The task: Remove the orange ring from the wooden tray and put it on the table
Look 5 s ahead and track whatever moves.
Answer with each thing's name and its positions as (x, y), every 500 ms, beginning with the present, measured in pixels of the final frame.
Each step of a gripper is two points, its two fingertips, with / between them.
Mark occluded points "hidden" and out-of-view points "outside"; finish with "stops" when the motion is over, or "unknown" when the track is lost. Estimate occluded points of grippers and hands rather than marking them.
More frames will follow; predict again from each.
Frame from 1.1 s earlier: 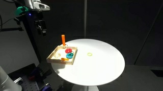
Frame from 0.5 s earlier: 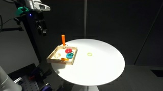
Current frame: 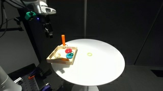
gripper: (51, 39)/(48, 38) (59, 43)/(56, 42) (61, 46)/(58, 44) (62, 48)/(59, 45) (64, 52)/(61, 49) (64, 58)/(61, 54) (64, 60)/(62, 56) (66, 60)/(63, 56) (67, 61)/(65, 58) (67, 60)/(66, 58) (68, 58)/(68, 57)

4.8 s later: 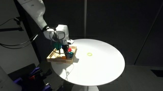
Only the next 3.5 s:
orange ring: (66, 58) (69, 58) (73, 58) (76, 59) (77, 63) (77, 64) stops
gripper: (67, 59)/(67, 58) (71, 57)/(71, 56) (75, 56)/(74, 55) (77, 60)/(77, 59) (75, 62)/(74, 58) (70, 59)/(68, 55) (66, 54)/(63, 51) (66, 44)/(62, 41)

